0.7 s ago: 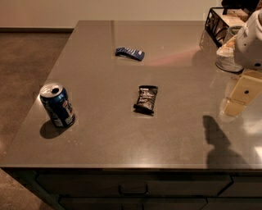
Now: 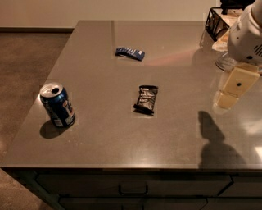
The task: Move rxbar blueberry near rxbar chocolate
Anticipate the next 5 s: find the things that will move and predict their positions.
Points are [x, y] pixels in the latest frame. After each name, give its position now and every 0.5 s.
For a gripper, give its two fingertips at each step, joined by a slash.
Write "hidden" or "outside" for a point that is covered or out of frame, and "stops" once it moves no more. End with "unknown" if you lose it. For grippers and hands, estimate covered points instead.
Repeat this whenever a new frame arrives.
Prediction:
robot gripper: [219, 111]/[214, 47] [203, 98]/[203, 42] [188, 84]/[193, 37] [176, 76]/[186, 37] [162, 70]/[176, 36] [149, 65]/[165, 35] [139, 62]/[154, 35] [130, 61]/[145, 36] [126, 62]/[140, 38] [124, 64]/[136, 41] [127, 61]/[135, 43]

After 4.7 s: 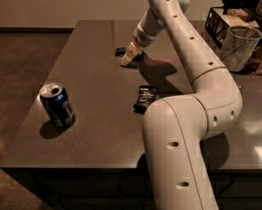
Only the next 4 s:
blue rxbar blueberry bar: [130, 53] [132, 50] [133, 47] [136, 46] [144, 49] [152, 52] [156, 68] [159, 87] [159, 100]
robot gripper: [124, 64]/[134, 43] [128, 59]/[135, 43] [133, 53]/[136, 43] [139, 50]/[140, 44] [148, 54]/[149, 47] [158, 57]/[159, 51] [163, 73]/[164, 66] [166, 94]/[167, 85] [169, 109]/[169, 99]

